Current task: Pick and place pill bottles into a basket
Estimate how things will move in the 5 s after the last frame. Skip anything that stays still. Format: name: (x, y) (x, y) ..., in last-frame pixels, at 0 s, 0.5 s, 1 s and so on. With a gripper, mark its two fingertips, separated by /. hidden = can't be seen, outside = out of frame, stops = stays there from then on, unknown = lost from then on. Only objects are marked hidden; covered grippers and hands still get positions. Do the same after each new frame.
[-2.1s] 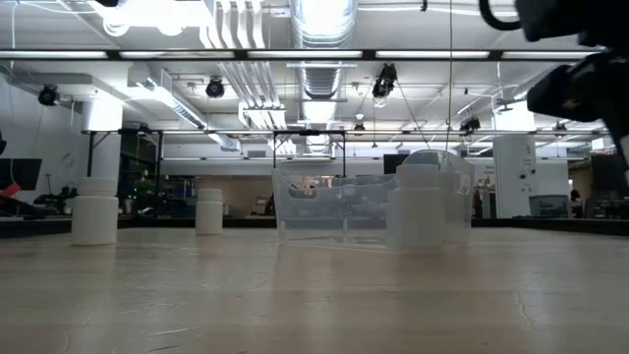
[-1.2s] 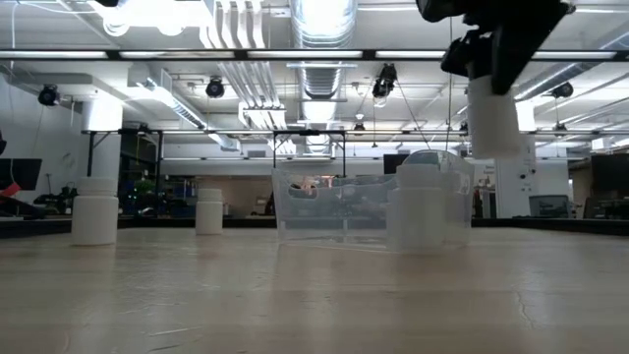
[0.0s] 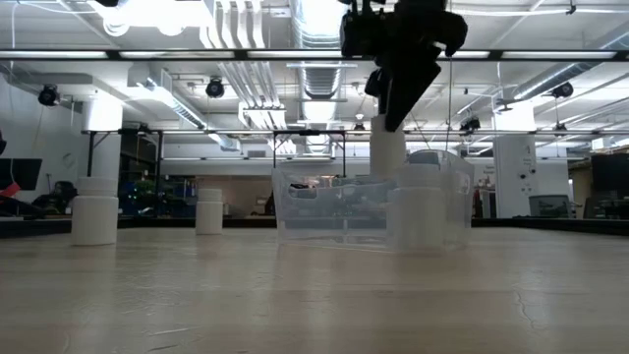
white pill bottle: (388, 148) (395, 179) (386, 185) (397, 192) (398, 195) (396, 204) stops
robot's right gripper: (388, 130)/(382, 135) (393, 159)/(387, 163) (385, 164)/(380, 166) (397, 174)/(392, 176) (397, 175)/(391, 176) (395, 174)/(389, 176) (395, 174)/(389, 176) (382, 156)/(377, 160) (387, 126)/(381, 135) (386, 128)/(380, 139) (396, 146)/(387, 153)

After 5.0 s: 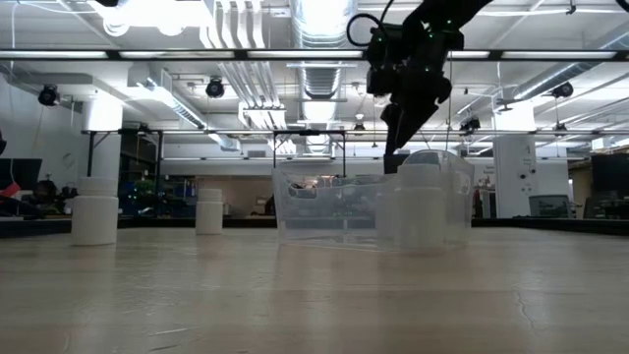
white pill bottle: hidden hidden hidden hidden hidden hidden hidden (384, 110) (374, 107) (357, 121) (357, 149)
robot's right gripper: (396, 146)/(387, 153) (388, 160)/(381, 166) (393, 178)/(384, 183) (396, 192)/(388, 197) (396, 196)/(392, 197) (388, 165)/(386, 168) (379, 110)/(376, 116) (385, 89)/(379, 97) (384, 81)/(378, 91) (360, 94)/(356, 102) (355, 125)/(351, 132)

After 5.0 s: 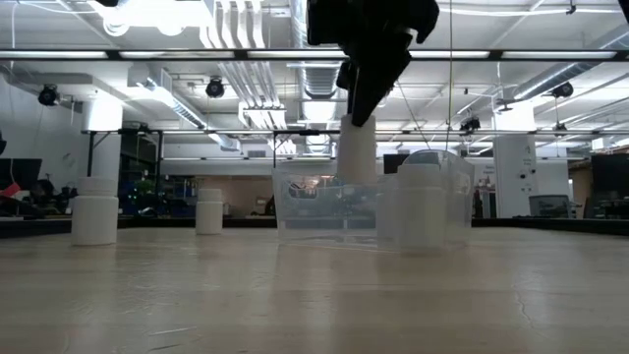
white pill bottle: (357, 149) (358, 174) (360, 194) (360, 199) (360, 204) stops
robot's right gripper: (355, 125)/(351, 132) (358, 147)/(352, 152) (358, 167)/(350, 170) (358, 174)/(351, 177) (360, 174)/(350, 177) (342, 149)/(335, 155) (307, 104)/(304, 115) outside/(280, 15) outside outside outside

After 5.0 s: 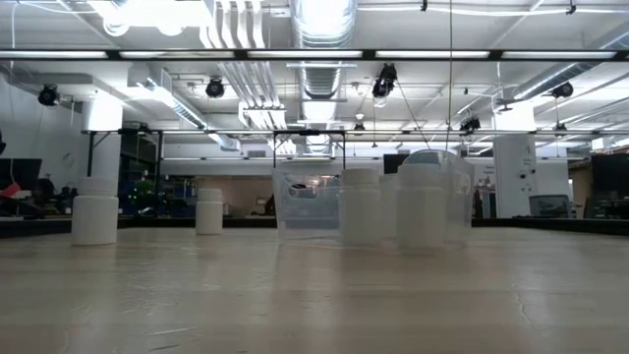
robot's right gripper: outside outside outside outside outside outside outside/(501, 13) (495, 80)/(484, 91) (497, 92)/(485, 102) stops

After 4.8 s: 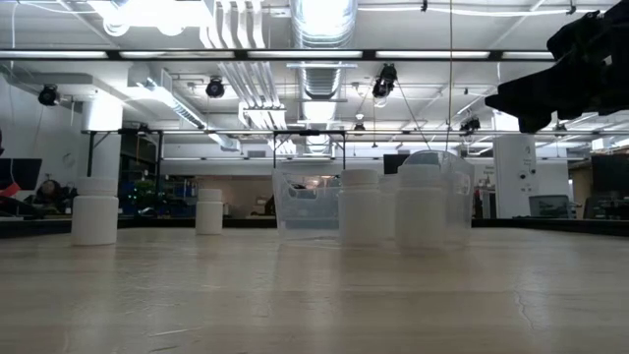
robot's left gripper: outside outside outside outside (69, 17)/(69, 17) (63, 67)/(61, 66) (100, 79)/(67, 56) (94, 136)/(57, 128) (100, 158)/(64, 153) (120, 154)/(86, 152) (129, 165)/(98, 162)

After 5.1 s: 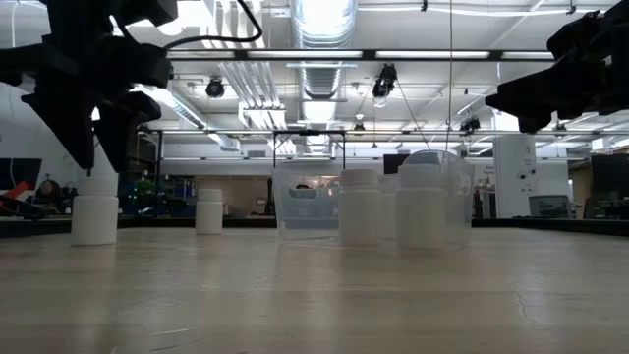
white pill bottle: (95, 211) (95, 211) (95, 211) (94, 211) (102, 200) (155, 149) (212, 121) (248, 125) (284, 129) (314, 134) (327, 140)
robot's left gripper: (126, 170)/(94, 166) (121, 175)/(88, 171) (118, 190)/(85, 187) (117, 190)/(88, 187) (118, 181)/(100, 179) (164, 132)/(150, 126) (231, 107)/(220, 102) (285, 102)/(278, 98) (315, 110)/(310, 106) (318, 123)/(313, 120) (330, 126)/(326, 125)

